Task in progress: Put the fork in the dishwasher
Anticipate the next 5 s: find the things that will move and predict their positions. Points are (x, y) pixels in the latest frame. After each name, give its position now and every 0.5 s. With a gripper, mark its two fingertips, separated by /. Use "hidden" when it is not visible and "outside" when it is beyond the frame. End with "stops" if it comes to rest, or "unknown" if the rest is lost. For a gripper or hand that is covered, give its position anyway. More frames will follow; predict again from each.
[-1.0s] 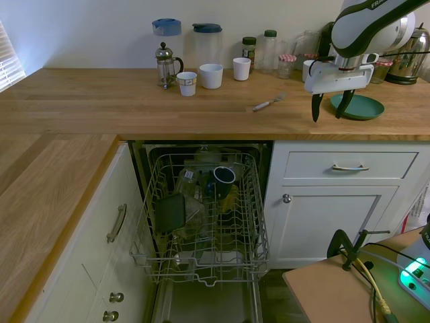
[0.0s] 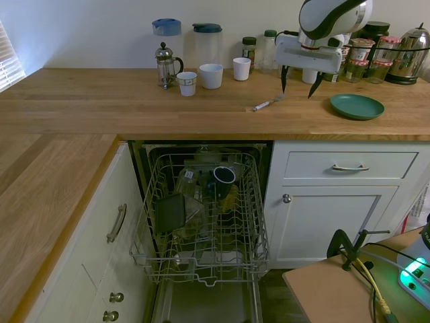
white-handled fork: (269, 103) (269, 103) (269, 103) (269, 103) (269, 103) (269, 103) (269, 102) (272, 97) (273, 86) (256, 90) (241, 123)
gripper: (307, 96)/(284, 91) (286, 96)/(267, 89) (281, 102)/(264, 94) (282, 106)/(267, 98) (281, 106)/(267, 99) (279, 105)/(268, 99) (277, 102)/(271, 99) (278, 97)/(276, 96) (279, 82)/(279, 82) (263, 82)/(263, 82) (244, 110)/(244, 110)

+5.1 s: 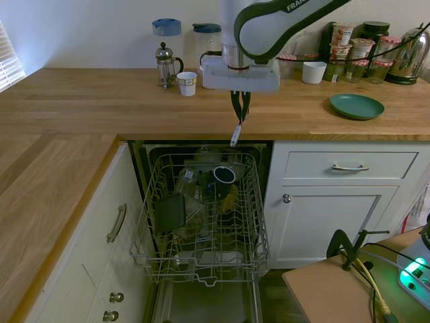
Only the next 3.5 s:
white-handled fork: (239, 127) (236, 153) (233, 179) (234, 208) (235, 223) (230, 231) (222, 237) (222, 237)
gripper: (243, 113)/(243, 113) (236, 128)/(236, 128) (232, 166)/(232, 166) (231, 197)/(231, 197) (232, 212)/(232, 212) (230, 217)/(230, 217) (230, 216)/(227, 216) (241, 190)/(224, 191)

